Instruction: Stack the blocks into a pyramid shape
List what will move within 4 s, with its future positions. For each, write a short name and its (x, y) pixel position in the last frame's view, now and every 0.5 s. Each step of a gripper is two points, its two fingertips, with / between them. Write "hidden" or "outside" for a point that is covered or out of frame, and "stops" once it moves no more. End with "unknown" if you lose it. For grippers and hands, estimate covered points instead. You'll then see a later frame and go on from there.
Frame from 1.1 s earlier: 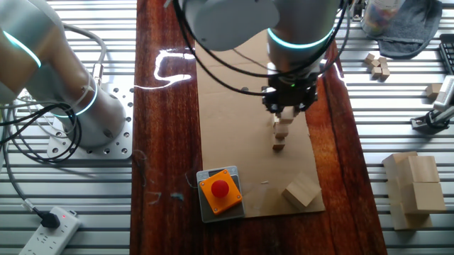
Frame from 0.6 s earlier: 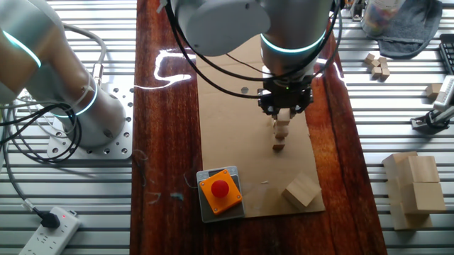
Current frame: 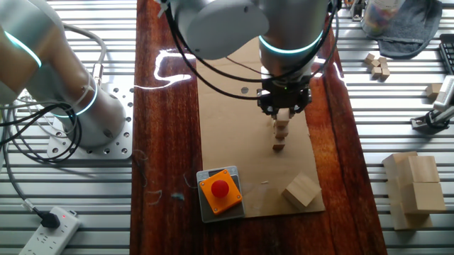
gripper: (277, 116)/(288, 115) (276, 117)/(287, 116) (276, 117)/(287, 116) (276, 117)/(287, 116) (276, 118)/(287, 117) (274, 118)/(290, 116) (271, 118)/(292, 116) (265, 113)/(289, 111) (263, 103)/(287, 103)

